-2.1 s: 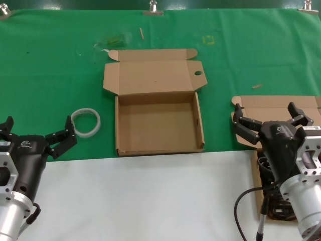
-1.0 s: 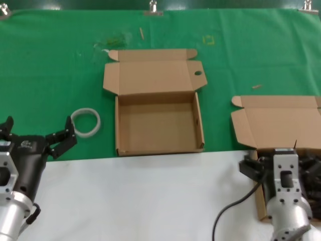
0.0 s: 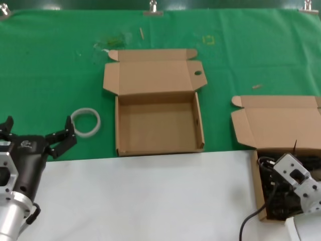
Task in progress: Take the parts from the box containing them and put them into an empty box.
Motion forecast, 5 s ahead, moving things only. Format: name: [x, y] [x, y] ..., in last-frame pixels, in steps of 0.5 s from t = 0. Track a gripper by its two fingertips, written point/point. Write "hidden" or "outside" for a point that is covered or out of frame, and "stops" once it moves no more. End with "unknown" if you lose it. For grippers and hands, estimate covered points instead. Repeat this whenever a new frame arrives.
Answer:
bundled black power cord: [287, 167] [288, 167] [288, 169] [290, 164] [284, 145] [240, 110] [192, 108] [146, 105] [140, 111] [143, 119] [110, 122]
robot's right gripper: [290, 187]/outside [293, 178]/outside [296, 180]/outside [301, 177]/[315, 165] [296, 161]/[302, 156] [238, 114]/[243, 108] [199, 114]/[203, 109] [142, 108]/[146, 102] [141, 118]/[146, 112] [143, 120]/[148, 115] [116, 121]/[125, 113]

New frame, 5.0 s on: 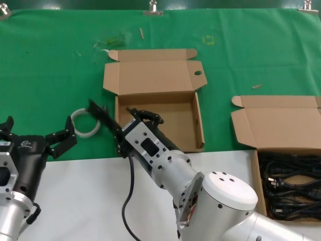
bundled black power cord: [110, 122] [126, 106] stops
robot's right gripper: [116, 121]/[125, 113] [117, 126]/[134, 110] [114, 128]/[147, 101] [129, 110]/[175, 87] [156, 96]/[206, 80] [188, 91]/[239, 82] [222, 96]/[274, 92] [243, 105]/[295, 102] stops

